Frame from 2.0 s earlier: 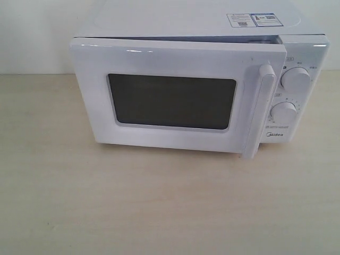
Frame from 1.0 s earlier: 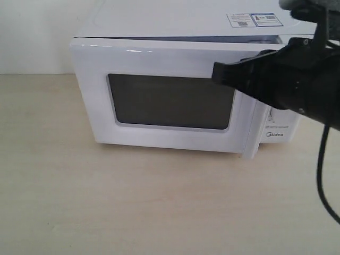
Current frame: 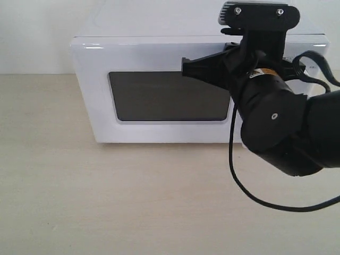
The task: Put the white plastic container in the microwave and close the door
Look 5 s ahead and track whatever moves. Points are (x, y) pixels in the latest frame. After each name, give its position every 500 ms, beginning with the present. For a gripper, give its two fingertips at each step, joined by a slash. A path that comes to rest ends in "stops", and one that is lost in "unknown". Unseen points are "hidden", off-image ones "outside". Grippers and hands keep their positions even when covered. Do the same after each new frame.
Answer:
robot's right gripper: (229, 47)/(229, 47) (227, 47)/(227, 47) (271, 51)/(271, 51) outside outside outside outside outside outside outside outside

